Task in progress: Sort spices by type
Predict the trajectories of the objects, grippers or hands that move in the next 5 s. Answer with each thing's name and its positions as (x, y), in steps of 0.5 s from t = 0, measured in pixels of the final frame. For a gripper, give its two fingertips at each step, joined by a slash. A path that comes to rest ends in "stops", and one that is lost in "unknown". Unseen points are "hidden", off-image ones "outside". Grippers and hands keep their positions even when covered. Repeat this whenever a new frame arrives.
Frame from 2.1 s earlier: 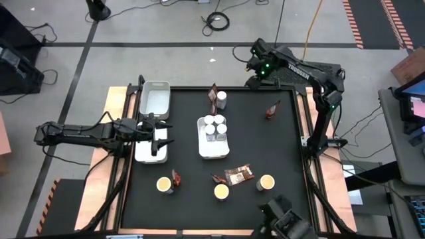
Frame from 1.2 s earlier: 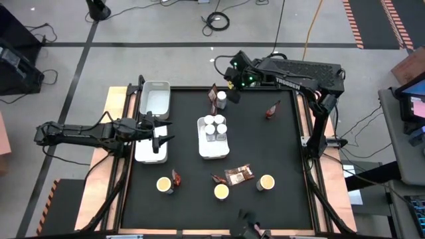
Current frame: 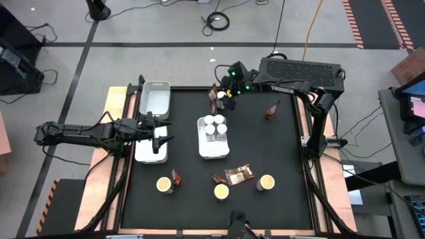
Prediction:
white-capped spice jar: (221, 100) (221, 100) (221, 100) (221, 100) (221, 98) (222, 97) (224, 95) (220, 121) hidden hidden hidden
right gripper: (216, 105)/(226, 96) (217, 105)/(226, 96) (217, 105)/(225, 97) (218, 105)/(225, 97) (218, 103)/(225, 95) (218, 101)/(226, 93) (221, 101)/(227, 92) (219, 127)/(220, 117) (215, 142)/(215, 131) (214, 148)/(214, 137) (214, 152)/(214, 140)

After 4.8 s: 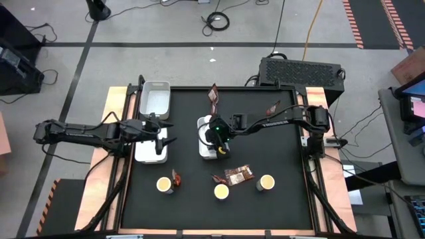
left gripper: (174, 125)/(177, 138) (175, 125)/(178, 139) (177, 131)/(177, 144) (179, 139)/(174, 153) (174, 157)/(164, 170) (172, 163)/(165, 177) (168, 174)/(162, 188) (171, 179)/(162, 191) stops
right gripper: (214, 151)/(214, 140) (214, 153)/(214, 139) (215, 150)/(213, 134) (217, 150)/(214, 133) (224, 183)/(218, 166) (219, 185)/(213, 168) (218, 189)/(212, 173) stops

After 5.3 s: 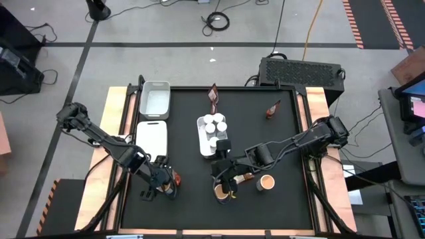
orange-lidded spice jar: (166, 186) (166, 186) (166, 186) (166, 186) (165, 184) (162, 181) (160, 146) (157, 107) (154, 80) (160, 86) (161, 89)
left gripper: (173, 181)/(162, 193) (173, 181)/(162, 192) (172, 181)/(163, 192) (170, 182)/(163, 192) (169, 180)/(162, 190) (167, 176)/(160, 187) (163, 141)/(161, 152) (157, 103)/(161, 113) (150, 78)/(160, 85) (155, 83)/(166, 90) (154, 82)/(167, 91)
right gripper: (218, 190)/(212, 175) (218, 190)/(212, 175) (218, 190)/(212, 175) (218, 190)/(212, 175) (217, 190)/(211, 175) (216, 191)/(211, 175) (210, 193)/(210, 175) (207, 192)/(207, 174) (209, 189)/(205, 173) (212, 185)/(207, 169) (213, 186)/(208, 170)

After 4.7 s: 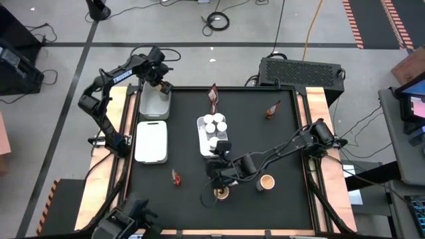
left gripper: (157, 86)/(167, 93) (152, 80)/(167, 89) (166, 70)/(176, 95) (187, 166)/(175, 184) (201, 194)/(190, 214) (212, 200)/(199, 222) (220, 191)/(209, 212) (225, 184)/(217, 204) (225, 185)/(218, 202) stops
right gripper: (212, 185)/(207, 169) (214, 187)/(209, 171) (216, 185)/(212, 168) (236, 183)/(238, 164) (238, 170)/(244, 150) stops

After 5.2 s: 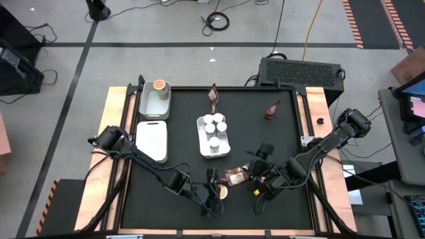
orange-lidded spice jar: (220, 193) (220, 193) (220, 193) (220, 193) (220, 193) (215, 191) (185, 158) (152, 119) (144, 100) (152, 96) (157, 97)
left gripper: (223, 187)/(217, 200) (223, 187)/(217, 200) (223, 187)/(216, 200) (223, 187)/(216, 200) (223, 187)/(216, 200) (218, 185)/(212, 199) (188, 152)/(183, 166) (154, 114)/(153, 127) (143, 95)/(148, 107) (150, 92)/(156, 103) (155, 92)/(161, 103)
right gripper: (241, 168)/(246, 151) (241, 168)/(246, 151) (241, 168)/(245, 152) (241, 169)/(245, 153) (241, 169)/(245, 153) (241, 169)/(245, 153) (241, 170)/(245, 153) (240, 170)/(244, 154) (237, 172)/(240, 155) stops

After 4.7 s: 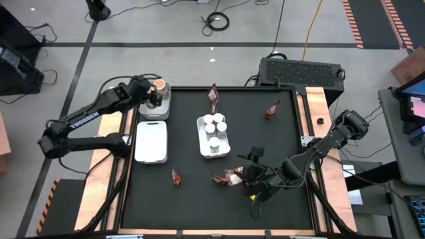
left gripper: (153, 92)/(159, 102) (156, 93)/(163, 104) (157, 95)/(164, 105) (157, 94)/(166, 106) (156, 92)/(168, 105) (162, 82)/(173, 96) (202, 114)/(203, 129) (226, 146)/(221, 164) (246, 165)/(238, 184) (260, 175)/(253, 194) (269, 177)/(262, 195)
right gripper: (234, 172)/(237, 155) (234, 172)/(237, 155) (234, 173)/(237, 157) (234, 174)/(236, 157) (233, 174)/(235, 157) (233, 173)/(235, 156) (233, 173)/(235, 157) (248, 163)/(251, 146) (260, 152)/(264, 134) stops

